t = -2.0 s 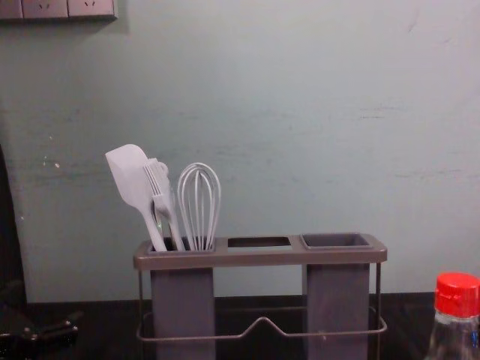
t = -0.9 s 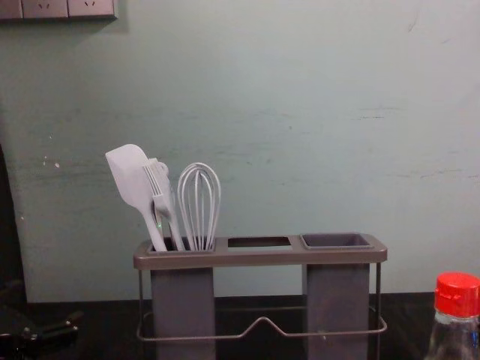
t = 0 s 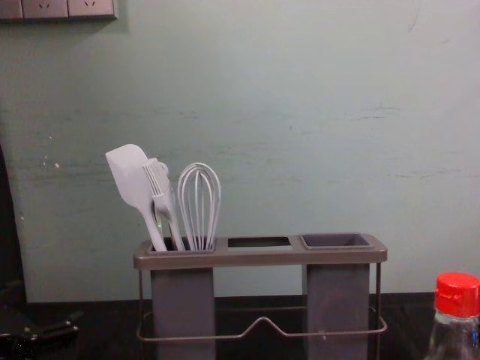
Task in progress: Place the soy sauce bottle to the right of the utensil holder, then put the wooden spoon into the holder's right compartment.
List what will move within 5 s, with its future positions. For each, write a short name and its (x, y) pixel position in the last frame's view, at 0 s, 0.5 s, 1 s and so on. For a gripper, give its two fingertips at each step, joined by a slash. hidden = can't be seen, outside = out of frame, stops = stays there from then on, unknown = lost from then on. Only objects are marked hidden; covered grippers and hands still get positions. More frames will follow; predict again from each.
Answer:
soy sauce bottle with red cap: (455, 330) (455, 330) (455, 330) (455, 330) (455, 330) (455, 330) (455, 330) (460, 326) (467, 322) (469, 316) (463, 309)
right gripper: outside outside outside outside outside (429, 317)/(476, 294) (409, 304)/(461, 277) (418, 287)/(462, 264) (435, 270)/(467, 252) (444, 254)/(470, 241) (442, 240)/(469, 233)

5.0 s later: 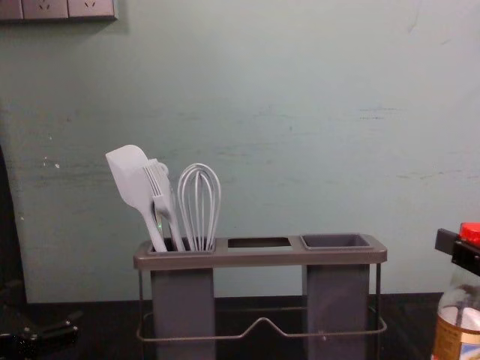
soy sauce bottle with red cap: (463, 309) (437, 305) (416, 305) (409, 306) stops
right gripper: (442, 240)/(469, 233) (416, 237)/(447, 233) (400, 230)/(437, 226) (403, 208)/(448, 203) (422, 189)/(471, 186) (429, 203)/(477, 195) (406, 248)/(458, 224) (368, 299)/(420, 259) (391, 324)/(437, 299) (414, 349)/(454, 340) outside

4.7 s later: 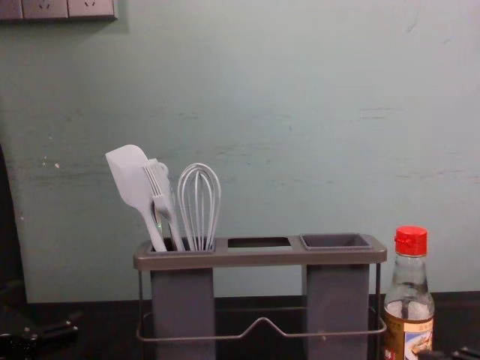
right gripper: (423, 358)/(461, 356) outside outside outside outside outside outside outside outside outside (376, 203)/(445, 179)

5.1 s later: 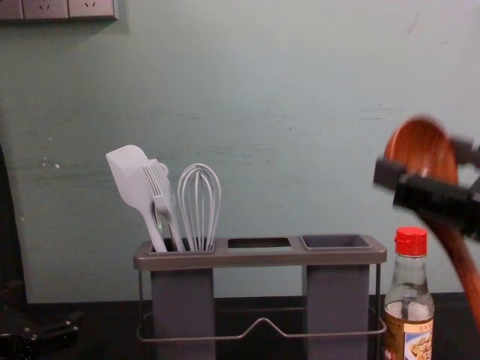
wooden spoon: (441, 219) (467, 159) (462, 150) (458, 141) (410, 120) (369, 102) (337, 96) (323, 103) (315, 126) (321, 166) (325, 194)
right gripper: (382, 173)/(453, 148) (415, 98)/(478, 83) (413, 85)/(478, 70) (412, 71)/(478, 57) (366, 54)/(434, 40) (328, 44)/(390, 31) (299, 45)/(355, 31) (287, 57)/(340, 40) (278, 83)/(330, 65) (284, 123)/(335, 104) (289, 152)/(339, 131)

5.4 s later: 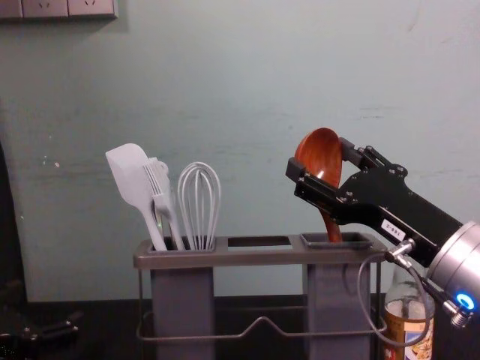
wooden spoon: (327, 210) (313, 238) stops
right gripper: (292, 169)/(342, 148) (289, 162)/(343, 138) (307, 125)/(363, 103) (383, 99)/(438, 78) (449, 144)/(478, 130) (468, 222)/(478, 215) (469, 260)/(478, 252) stops

